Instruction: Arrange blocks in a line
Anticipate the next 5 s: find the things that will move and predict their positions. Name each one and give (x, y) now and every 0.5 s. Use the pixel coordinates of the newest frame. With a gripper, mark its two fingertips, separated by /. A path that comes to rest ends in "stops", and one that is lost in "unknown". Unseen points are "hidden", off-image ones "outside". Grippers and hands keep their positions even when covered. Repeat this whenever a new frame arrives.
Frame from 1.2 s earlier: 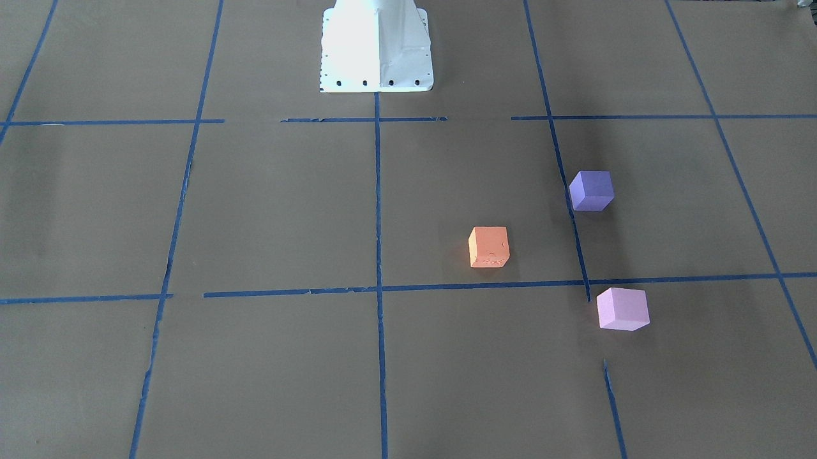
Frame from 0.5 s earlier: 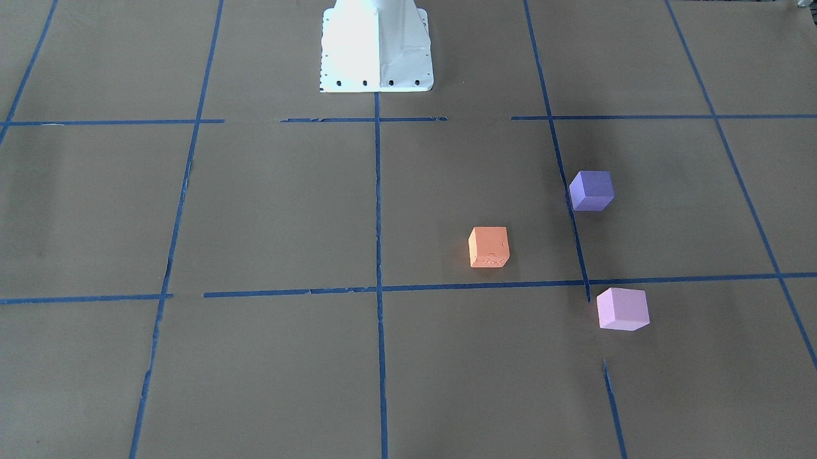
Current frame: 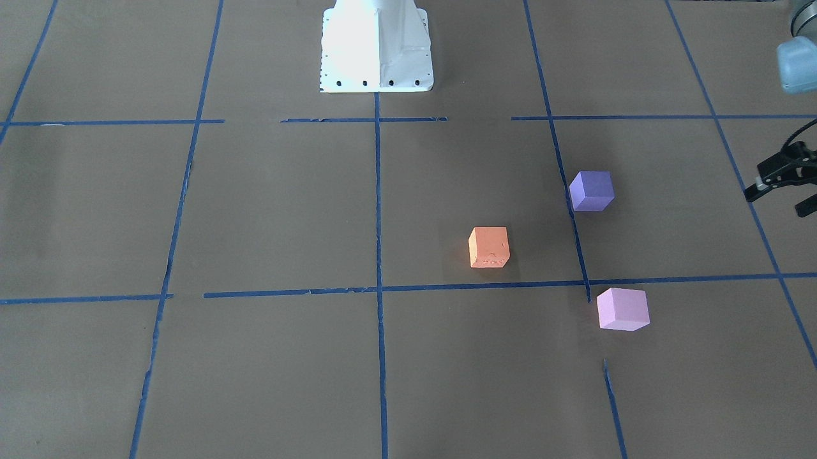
orange block: (489, 247) (489, 247) (489, 247) (489, 247) (494, 246) (517, 241) (549, 239) (598, 246) (622, 250) (611, 250) (609, 250)
robot's left gripper: (791, 214)/(744, 199) (600, 245)/(552, 243) (532, 251)/(487, 255) (513, 254)/(469, 258) (509, 260)/(468, 264) (502, 261)/(473, 263) (575, 257)/(548, 259) (635, 268)/(607, 269) (625, 265)/(598, 266) (623, 262)/(591, 263) (649, 262)/(603, 262)

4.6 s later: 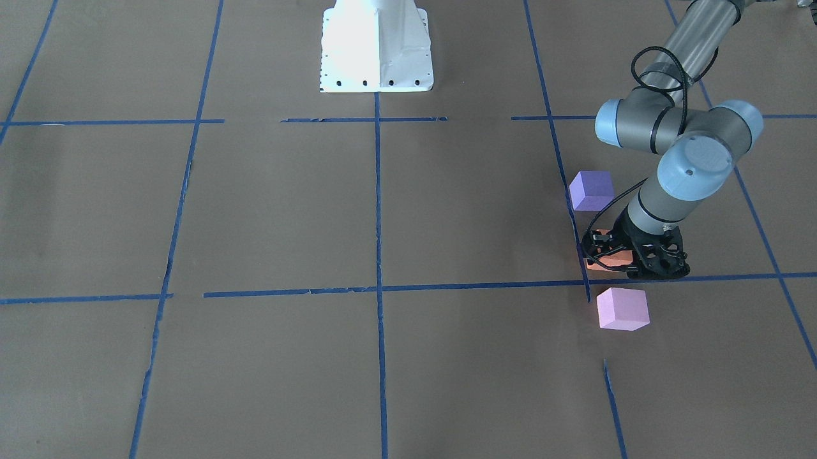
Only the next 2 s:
robot's left gripper: (628, 261)/(589, 262) (665, 264)/(617, 263) outside/(762, 250) outside outside

